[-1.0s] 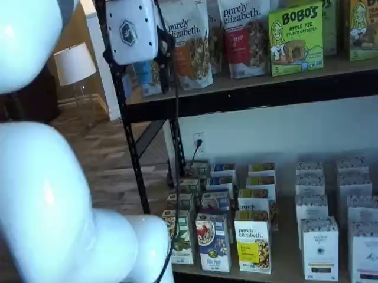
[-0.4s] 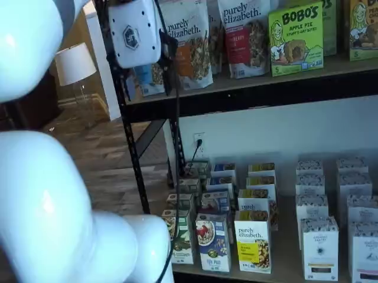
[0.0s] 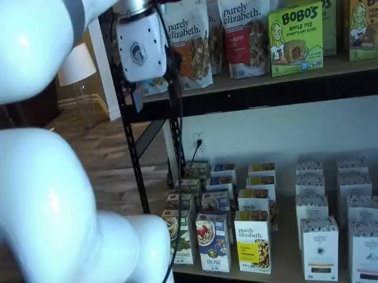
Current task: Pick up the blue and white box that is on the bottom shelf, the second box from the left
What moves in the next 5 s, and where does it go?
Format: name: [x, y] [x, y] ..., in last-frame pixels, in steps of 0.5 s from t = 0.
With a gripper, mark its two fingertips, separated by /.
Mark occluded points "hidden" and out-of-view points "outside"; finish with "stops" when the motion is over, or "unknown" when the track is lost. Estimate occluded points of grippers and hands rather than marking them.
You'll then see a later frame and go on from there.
gripper: [141, 107]/[173, 102] [147, 129]/[177, 126] [153, 150]/[182, 148] [156, 170]/[183, 168] [159, 184]/[184, 182] [164, 194]/[189, 193] [167, 204]/[192, 204] [174, 208]/[198, 207] [175, 207]/[198, 206] [182, 210]/[204, 208] [185, 213]/[207, 213]

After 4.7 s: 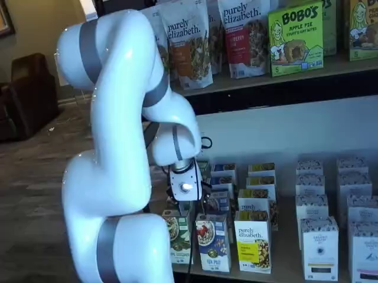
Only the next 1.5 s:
gripper: [184, 211]/[206, 210] [186, 215]/[207, 215] [189, 216]/[210, 215] [193, 216]/[213, 216]

